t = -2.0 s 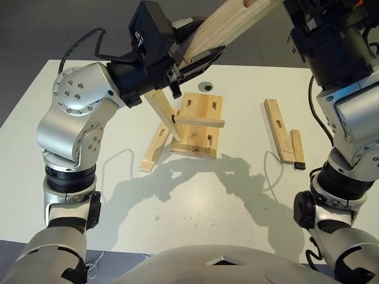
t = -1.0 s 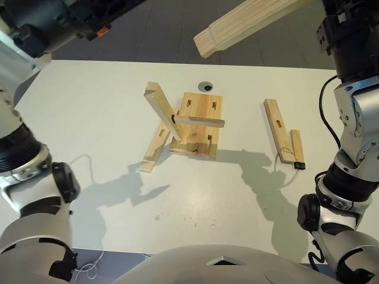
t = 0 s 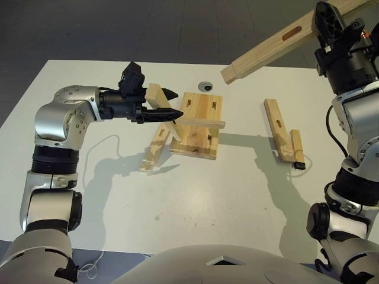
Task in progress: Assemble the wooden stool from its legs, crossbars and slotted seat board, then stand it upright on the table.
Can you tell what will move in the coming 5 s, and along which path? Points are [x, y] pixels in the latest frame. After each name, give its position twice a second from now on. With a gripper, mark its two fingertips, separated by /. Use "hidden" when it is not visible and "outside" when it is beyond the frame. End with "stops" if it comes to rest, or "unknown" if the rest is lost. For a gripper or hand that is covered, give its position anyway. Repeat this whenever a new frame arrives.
slotted wooden seat board: [198, 125] [208, 129] [208, 125] stops
wooden stool leg: [165, 111] [188, 121] [197, 118] [200, 120] [200, 120] [200, 120] [200, 120] [201, 121] stops
short crossbar with black tape: [199, 122] [220, 123] [226, 116] stops
wooden stool leg: [298, 33] [292, 64] [275, 90] [271, 95] [280, 92] [279, 93] [268, 95] [260, 99] [262, 102] [260, 100] [259, 98]
left gripper: [179, 96]/[184, 114] [200, 107]/[208, 122] [205, 102]/[216, 117] [202, 101]/[216, 125] [203, 89]/[216, 122] [201, 95]/[212, 116] [201, 96]/[212, 116] [201, 97]/[213, 117] [202, 100]/[215, 119] stops
right gripper: [320, 2]/[335, 7] [294, 44]/[311, 49] [268, 78]/[288, 79] [264, 84]/[284, 85] [273, 80]/[293, 81] [271, 81]/[291, 82] [260, 83]/[280, 85] [252, 89]/[272, 90] [255, 92]/[274, 93] [252, 90]/[272, 91] [251, 88]/[271, 89]

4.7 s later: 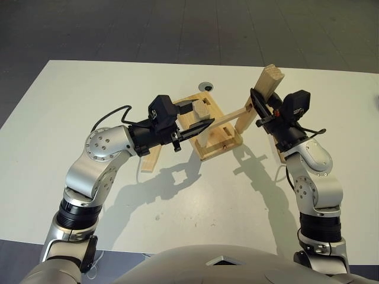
wooden stool leg: [202, 122] [202, 123] [202, 123] [202, 123] [202, 123] [200, 123] [197, 122] [190, 120] [184, 118] [179, 117] [179, 117]
short crossbar with black tape: [226, 118] [226, 118] [226, 117] [227, 117] [228, 117] [225, 118] [221, 118] [217, 119] [212, 119] [208, 120] [208, 120]
wooden stool leg: [259, 99] [259, 98] [259, 97] [260, 97] [259, 99] [254, 101] [250, 102] [247, 104] [244, 106] stops
left gripper: [203, 100]/[215, 119] [203, 100]/[215, 119] [203, 100]/[215, 119] [203, 100]/[215, 119] [202, 100]/[215, 119] [200, 101]/[212, 119] [196, 97]/[209, 115] [188, 80]/[206, 100] [180, 62]/[203, 85] [172, 44]/[198, 67] [159, 26]/[182, 39]
right gripper: [251, 88]/[271, 89] [251, 87]/[271, 89] [251, 86]/[271, 88] [252, 87]/[271, 88] [252, 90]/[269, 89] [247, 95]/[263, 91] [244, 92]/[260, 89] [246, 78]/[262, 76] [248, 63]/[264, 64] [252, 48]/[268, 49] [266, 28]/[281, 29]

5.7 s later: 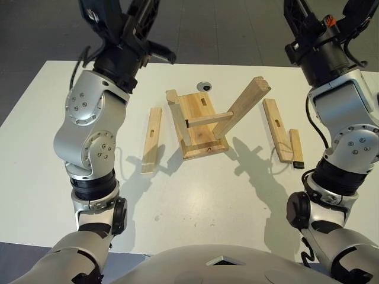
slotted wooden seat board: [202, 125] [203, 125] [203, 125] [202, 124] [200, 125] [198, 126] [197, 127] [204, 127] [211, 134] [209, 127] [210, 125]
wooden stool leg: [179, 117] [179, 118] [178, 115] [176, 115] [175, 113] [173, 111] [173, 111] [182, 119] [229, 133] [215, 121] [219, 119]
short crossbar with black tape: [208, 120] [209, 121] [208, 119] [207, 119] [206, 119] [205, 119] [205, 120] [213, 122] [247, 121] [237, 116] [239, 112]
wooden stool leg: [242, 107] [242, 108] [242, 108] [241, 108] [240, 110] [238, 112] [239, 113] [246, 112] [269, 101] [262, 98] [263, 95]
left gripper: [142, 0]/[161, 0] [163, 54]/[174, 48] [142, 39]/[152, 34] [141, 98]/[149, 93] [145, 93]/[154, 88] [149, 87]/[158, 82] [155, 86]/[164, 84] [163, 108]/[175, 114] [216, 115]/[236, 145] [190, 113]/[202, 147] [197, 108]/[212, 140]
right gripper: [285, 0]/[299, 0] [245, 42]/[258, 44] [295, 5]/[307, 9] [291, 82]/[300, 85] [279, 87]/[290, 89] [268, 92]/[279, 93] [259, 91]/[272, 93] [263, 69]/[277, 70] [295, 13]/[319, 29] [315, 0]/[342, 10] [296, 13]/[325, 20]

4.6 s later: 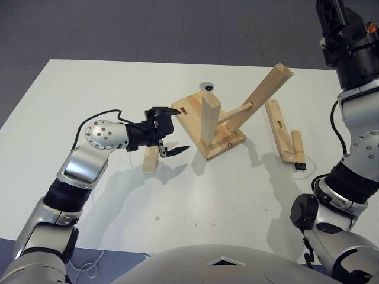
slotted wooden seat board: [208, 125] [210, 125] [210, 125] [210, 125] [213, 125] [206, 130] [204, 131] [204, 125] [204, 117] [204, 110] [204, 108]
wooden stool leg: [210, 118] [221, 120] [220, 118] [220, 119] [226, 122] [236, 125] [237, 126] [239, 117] [240, 105] [241, 93] [242, 91]
short crossbar with black tape: [233, 115] [240, 112] [239, 111] [240, 112] [243, 112] [245, 111] [246, 111] [245, 102] [243, 90] [242, 79] [242, 77]
wooden stool leg: [259, 98] [264, 95] [262, 94] [263, 95] [264, 94] [262, 90] [262, 89] [258, 81] [253, 72] [248, 62] [247, 60]
left gripper: [181, 112]/[190, 146] [201, 107]/[217, 138] [226, 85]/[252, 119] [136, 35]/[162, 30] [192, 83]/[223, 102] [203, 53]/[239, 75] [153, 41]/[186, 41] [146, 49]/[178, 44] [154, 61]/[184, 57] [162, 73]/[191, 70] [127, 86]/[161, 85]
right gripper: [319, 0]/[346, 7] [291, 16]/[320, 23] [314, 0]/[342, 0] [310, 0]/[336, 10] [312, 0]/[339, 11] [294, 21]/[317, 22] [243, 111]/[258, 87] [236, 126]/[249, 97] [243, 118]/[255, 90] [250, 111]/[261, 84] [240, 133]/[257, 108]

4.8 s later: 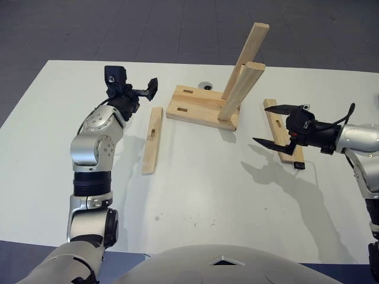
slotted wooden seat board: [204, 108] [204, 108] [204, 108] [216, 115] [226, 120] [226, 120] [227, 120] [227, 120] [227, 120] [218, 119] [217, 119]
wooden stool leg: [242, 91] [242, 91] [243, 91] [262, 81] [278, 73] [278, 73] [278, 73] [278, 73] [278, 73] [265, 69] [263, 69]
short crossbar with black tape: [242, 77] [242, 77] [243, 77] [248, 73] [253, 70] [253, 70] [253, 70] [253, 70] [253, 70] [239, 69] [237, 68]
wooden stool leg: [247, 60] [247, 60] [248, 60] [239, 58] [233, 56] [233, 56] [233, 56] [233, 56] [233, 56] [219, 56] [216, 56]
left gripper: [122, 79]/[156, 78] [134, 97]/[168, 97] [129, 100]/[165, 100] [133, 108]/[169, 108] [139, 113]/[175, 115] [152, 111]/[184, 119] [164, 108]/[193, 124] [163, 111]/[192, 125] [162, 106]/[191, 120] [172, 112]/[196, 125] [182, 124]/[201, 138]
right gripper: [252, 138]/[264, 109] [221, 127]/[246, 105] [185, 96]/[206, 93] [241, 62]/[257, 61] [281, 43]/[295, 43] [256, 87]/[279, 78] [230, 131]/[264, 114] [247, 110]/[285, 102] [245, 135]/[277, 122] [233, 133]/[265, 119] [234, 132]/[266, 118]

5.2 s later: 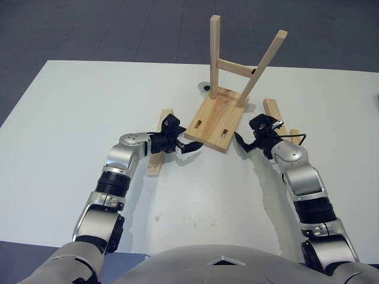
wooden stool leg: [262, 69] [244, 66] stops
short crossbar with black tape: [236, 68] [218, 71] stops
wooden stool leg: [214, 56] [194, 63] stops
short crossbar with black tape: [298, 150] [298, 150] [298, 150] [298, 150] [301, 151] [301, 151] [304, 137] [283, 93] [241, 68] [226, 83] [220, 89]
left gripper: [187, 129]/[203, 143] [187, 142]/[203, 160] [144, 103]/[171, 109] [99, 95]/[137, 95] [114, 102]/[150, 101] [117, 104]/[152, 104] [116, 97]/[151, 97] [145, 72]/[179, 65] [202, 52]/[226, 40] [216, 56]/[230, 52] [210, 64]/[222, 62]
right gripper: [235, 132]/[266, 118] [235, 134]/[267, 120] [265, 115]/[303, 110] [300, 128]/[339, 127] [290, 146]/[323, 141] [293, 147]/[313, 145] [296, 135]/[310, 133] [275, 96]/[291, 91] [232, 73]/[247, 63] [219, 89]/[232, 78] [212, 97]/[225, 86]

